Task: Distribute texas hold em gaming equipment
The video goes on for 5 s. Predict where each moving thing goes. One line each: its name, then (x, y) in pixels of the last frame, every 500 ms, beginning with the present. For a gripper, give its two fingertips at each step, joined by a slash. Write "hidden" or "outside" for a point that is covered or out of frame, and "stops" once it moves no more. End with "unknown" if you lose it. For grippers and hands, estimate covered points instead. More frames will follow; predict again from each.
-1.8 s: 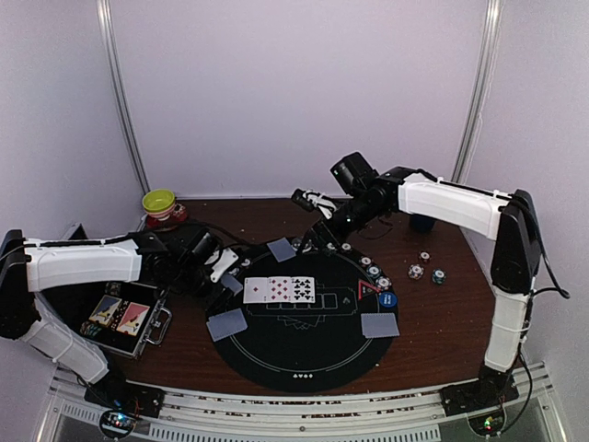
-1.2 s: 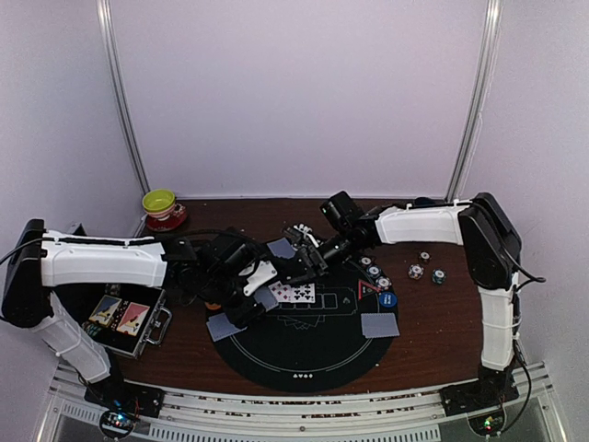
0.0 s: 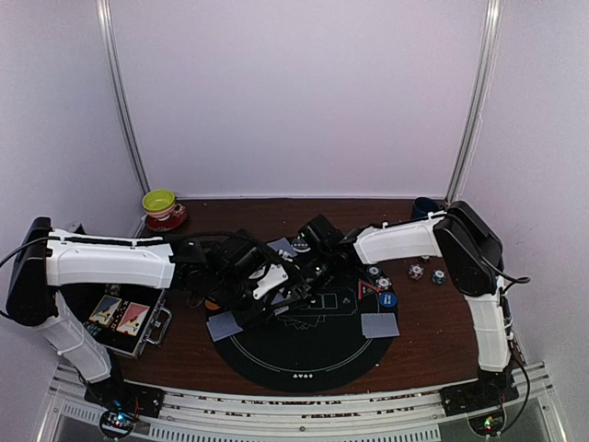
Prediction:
blue-backed playing card: (267, 304) (267, 306) (268, 307) (270, 307) (271, 307) (272, 308) (272, 308) (273, 307) (282, 300) (315, 291) (333, 295)
right gripper: (270, 293)/(273, 308) (274, 296)/(277, 304) (274, 296)/(277, 305) (272, 296)/(274, 310) (275, 297)/(277, 307) (278, 297)/(280, 304) (281, 289)/(283, 299) (281, 289)/(284, 298) (292, 287)/(295, 292) (326, 278)/(329, 282) (342, 282)/(345, 285)

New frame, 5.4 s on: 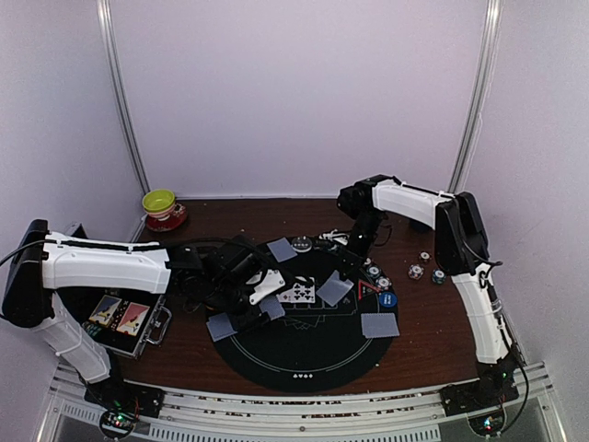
blue-backed playing card: (334, 289) (334, 288) (333, 289) (332, 289) (331, 289) (330, 289) (330, 288) (329, 287) (325, 289) stops
right gripper: (342, 275)/(346, 278) (340, 274)/(343, 277) (344, 277)/(347, 280) (349, 280)/(351, 284) (342, 281)/(344, 285) (340, 286)/(342, 291) (337, 284)/(339, 289) (334, 283)/(335, 287) (329, 284)/(331, 288) (328, 285)/(329, 290) (327, 286)/(330, 293)

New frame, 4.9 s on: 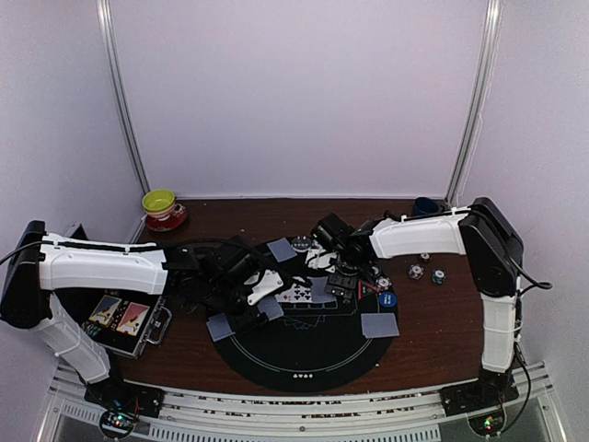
deck of blue-backed cards: (263, 310) (263, 310) (263, 310) (266, 307) (268, 304) stops
blue-backed playing card: (263, 310) (263, 310) (263, 310) (266, 307) (268, 304) (271, 301) stops
left gripper: (265, 314)/(263, 320) (265, 314)/(263, 320) (265, 314)/(263, 320) (267, 311)/(265, 317) (269, 308)/(267, 314) stops
right gripper: (327, 286)/(329, 292) (327, 280)/(346, 291) (311, 257)/(337, 262) (298, 266)/(315, 275) (284, 276)/(292, 288) (272, 284)/(273, 299) (272, 285)/(273, 300) (270, 287)/(272, 303) (269, 290)/(272, 306) (272, 290)/(273, 301) (275, 291)/(277, 299)

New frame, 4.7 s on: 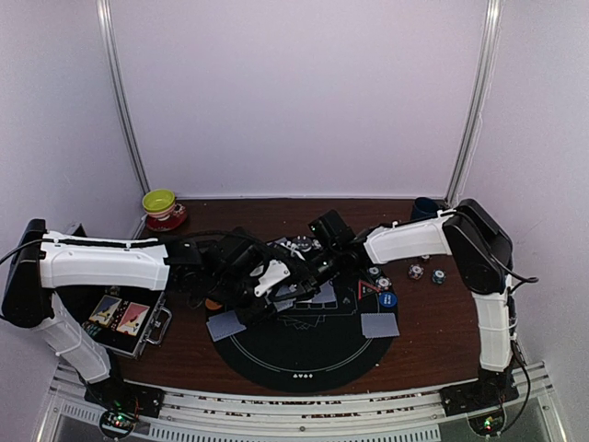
blue-backed playing card: (274, 300) (275, 300) (281, 296) (283, 295) (287, 292) (310, 282) (342, 289) (349, 290) (350, 291) (347, 287) (345, 289)
right gripper: (273, 290)/(274, 299) (277, 291)/(280, 298) (284, 276)/(289, 288) (286, 281)/(290, 290) (292, 282)/(295, 286) (316, 270)/(320, 274) (350, 278)/(354, 281) (354, 278)/(357, 280) (353, 280)/(357, 281) (348, 276)/(352, 278) (341, 278)/(348, 279)

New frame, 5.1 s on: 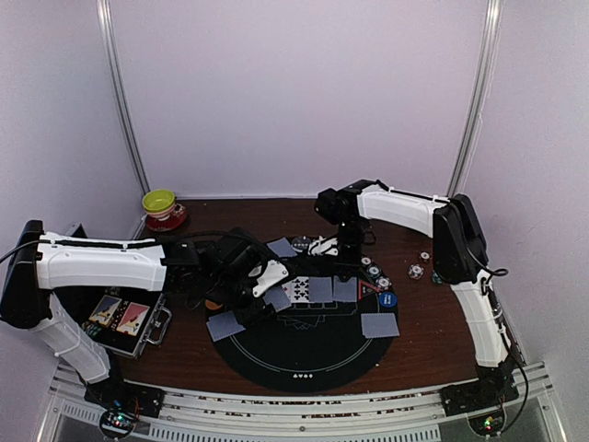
deck of blue-backed cards: (270, 300) (270, 300) (269, 300) (268, 300) (268, 300) (266, 299) (266, 299) (266, 299) (263, 299) (259, 298) (290, 328)
left gripper: (271, 304)/(269, 310) (271, 304)/(269, 310) (270, 304)/(268, 310) (269, 304)/(267, 310) (269, 304)/(267, 310) (268, 304)/(266, 310) (268, 304)/(266, 310) (268, 303)/(266, 310) (265, 303)/(263, 309) (261, 302)/(259, 309) (292, 331)/(290, 337)
right gripper: (341, 278)/(347, 279) (327, 273)/(342, 273) (311, 271)/(326, 271) (308, 281)/(317, 283) (309, 288)/(319, 291) (310, 288)/(319, 291) (312, 290)/(321, 292) (314, 280)/(323, 284) (343, 258)/(354, 265) (383, 232)/(393, 244) (406, 226)/(415, 240)

